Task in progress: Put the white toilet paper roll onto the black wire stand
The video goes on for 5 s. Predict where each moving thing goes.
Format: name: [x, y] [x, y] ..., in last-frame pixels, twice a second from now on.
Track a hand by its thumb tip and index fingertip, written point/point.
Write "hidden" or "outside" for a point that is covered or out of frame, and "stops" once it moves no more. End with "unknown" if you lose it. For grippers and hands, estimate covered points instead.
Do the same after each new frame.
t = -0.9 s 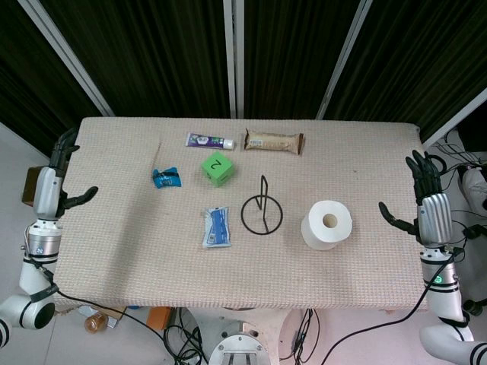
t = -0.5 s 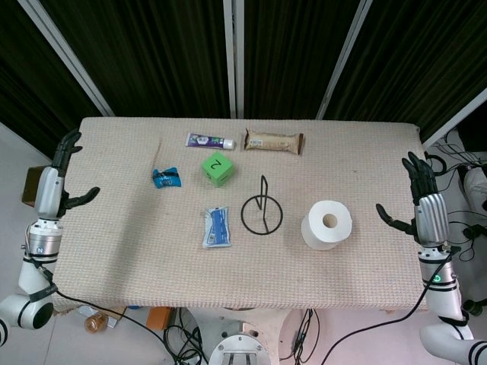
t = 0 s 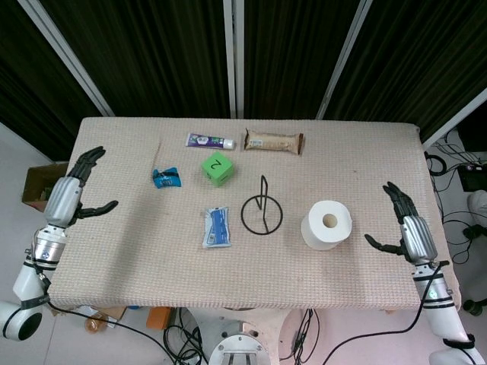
white toilet paper roll: [326, 225] [326, 225] [325, 225] [324, 224] [327, 221] [324, 203] [295, 179] [271, 168] [271, 168] [272, 171] [272, 179]
left robot hand: [117, 202]/[105, 151] [127, 221]/[116, 173] [125, 223]/[113, 175] [122, 225]/[109, 177] [121, 226]/[108, 179] [116, 227]/[103, 179] [108, 226]/[93, 179] [102, 224]/[86, 179] stops
right robot hand: [365, 235]/[384, 186] [348, 250]/[364, 202] [332, 247]/[344, 199] [321, 244]/[331, 197] [323, 240]/[330, 196] [323, 228]/[330, 176] [295, 210]/[299, 146] [268, 195]/[272, 134] [267, 195]/[272, 134] [268, 196]/[274, 138] [268, 200]/[273, 147]

